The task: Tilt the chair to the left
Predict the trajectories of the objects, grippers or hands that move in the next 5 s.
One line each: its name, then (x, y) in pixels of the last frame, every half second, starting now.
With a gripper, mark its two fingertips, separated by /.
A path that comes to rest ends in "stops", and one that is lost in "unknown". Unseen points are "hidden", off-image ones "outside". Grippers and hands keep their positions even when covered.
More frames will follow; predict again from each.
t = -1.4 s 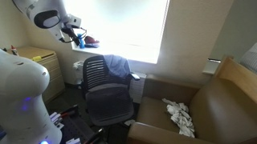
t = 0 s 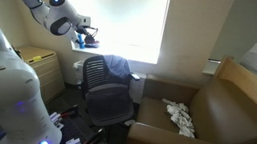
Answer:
gripper: (94, 41)/(87, 34) (92, 44)/(87, 37) (95, 53)/(91, 46) (92, 57)/(87, 52) (93, 55)/(88, 50) (97, 60)/(93, 55) (97, 58)/(92, 53) (96, 54)/(91, 50) (97, 57)/(93, 53) (97, 60)/(92, 56) (96, 60)/(92, 57)

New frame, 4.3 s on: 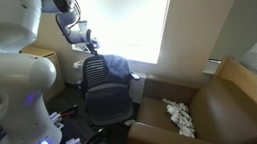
gripper: (97, 58)/(93, 54) (97, 59)/(92, 55) (96, 62)/(92, 58) (95, 60)/(92, 58) (93, 60)/(91, 58) (89, 61)/(86, 60) (85, 63)/(81, 62) (86, 64)/(82, 63) (91, 64)/(84, 61) (88, 61)/(78, 57) (85, 60)/(75, 57)

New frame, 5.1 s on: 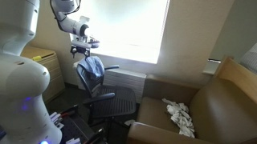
gripper: (86, 60)/(75, 58) (85, 61)/(75, 59) (86, 63)/(76, 61) (86, 64)/(76, 62) (88, 66)/(78, 64) (86, 69)/(75, 66) (86, 70)/(78, 68) (84, 69)/(79, 69) (85, 71)/(80, 71) (90, 73)/(84, 73) (109, 66)/(101, 66)

